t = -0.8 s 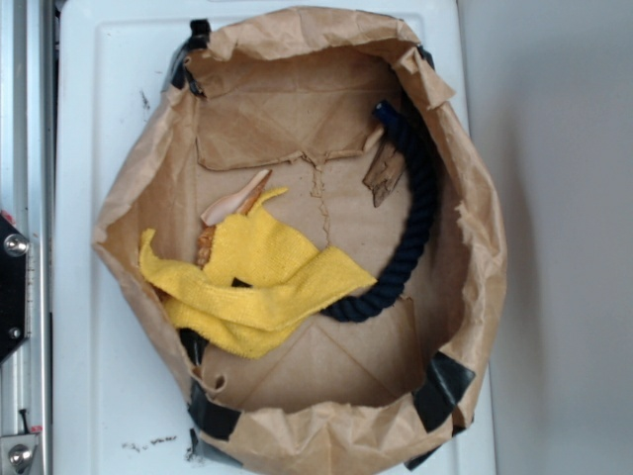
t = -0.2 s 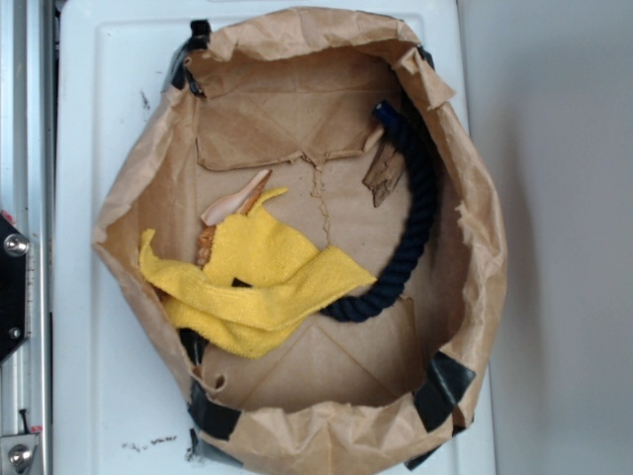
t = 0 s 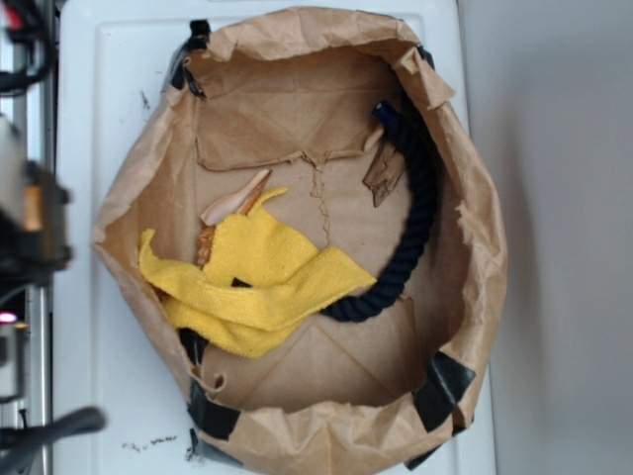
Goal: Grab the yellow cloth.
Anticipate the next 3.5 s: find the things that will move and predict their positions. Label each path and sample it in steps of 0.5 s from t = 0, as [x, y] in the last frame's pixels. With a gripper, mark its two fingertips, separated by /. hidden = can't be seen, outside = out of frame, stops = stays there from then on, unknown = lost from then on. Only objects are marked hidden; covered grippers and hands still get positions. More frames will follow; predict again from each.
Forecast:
yellow cloth: [255, 281] [255, 281] [255, 281] [255, 281] [255, 281] [252, 297] [247, 300] [231, 262]
black robot gripper: [65, 195]/[68, 254] [172, 199]/[168, 252] [236, 201]/[228, 251] [317, 179]/[305, 231] [290, 237]/[275, 285] [279, 273]/[264, 317] [268, 291]/[260, 316] [253, 235]/[248, 251]

